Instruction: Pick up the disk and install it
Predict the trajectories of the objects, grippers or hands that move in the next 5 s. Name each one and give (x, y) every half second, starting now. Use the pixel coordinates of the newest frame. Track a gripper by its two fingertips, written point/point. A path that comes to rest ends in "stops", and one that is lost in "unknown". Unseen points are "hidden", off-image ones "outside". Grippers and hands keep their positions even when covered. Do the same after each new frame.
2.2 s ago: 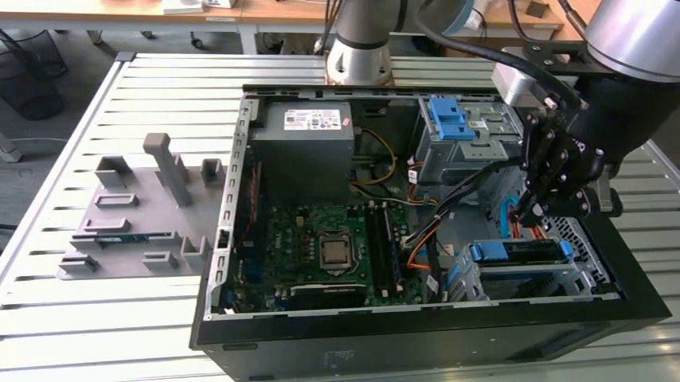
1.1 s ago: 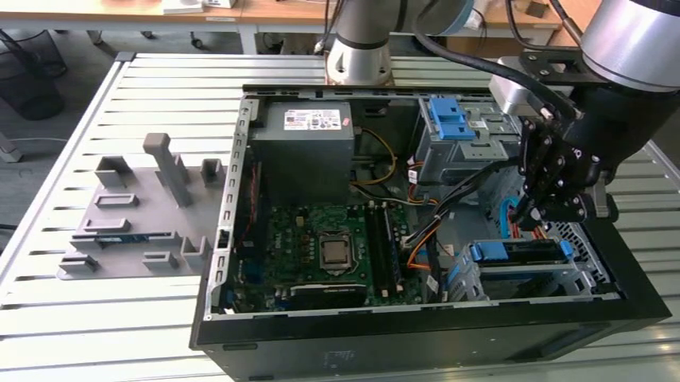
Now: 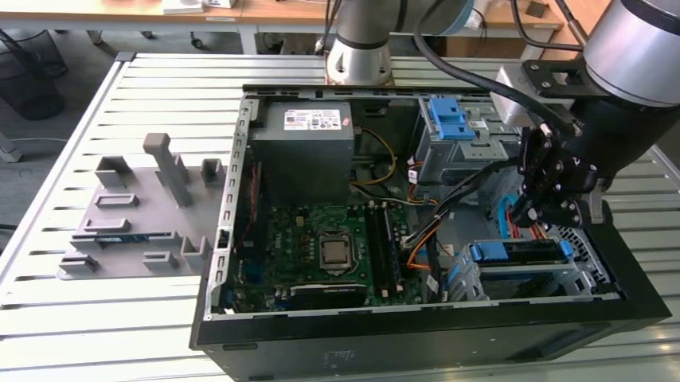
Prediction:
gripper: (521, 216)/(523, 221) (521, 220)/(522, 225) (521, 224)/(523, 229) (521, 228)/(523, 233) (522, 231)/(523, 236) stops

